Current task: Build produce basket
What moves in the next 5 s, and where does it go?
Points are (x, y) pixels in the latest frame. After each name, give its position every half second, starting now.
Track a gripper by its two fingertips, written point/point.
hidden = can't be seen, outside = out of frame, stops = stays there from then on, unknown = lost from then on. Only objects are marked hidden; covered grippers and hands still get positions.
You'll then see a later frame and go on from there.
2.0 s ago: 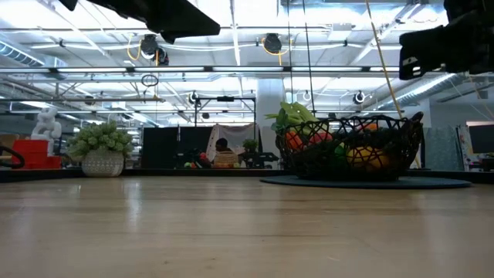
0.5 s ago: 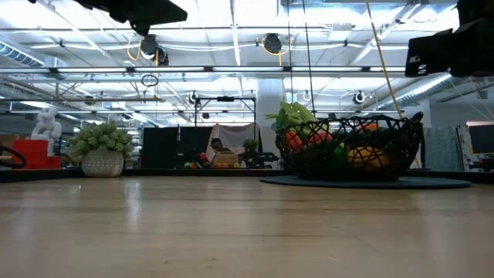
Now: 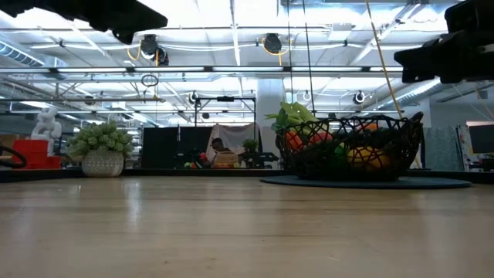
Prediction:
robot's left gripper: (168, 20)/(168, 20) (149, 45)/(148, 45) (125, 48)/(124, 48) (127, 57)/(127, 57) (124, 73)/(124, 73) (115, 61)/(115, 61) (102, 59)/(102, 59) (97, 51)/(97, 51) (100, 52)/(99, 51) (100, 48)/(100, 48) (102, 49)/(98, 47)
robot's right gripper: (399, 68)/(399, 68) (391, 75)/(391, 75) stops

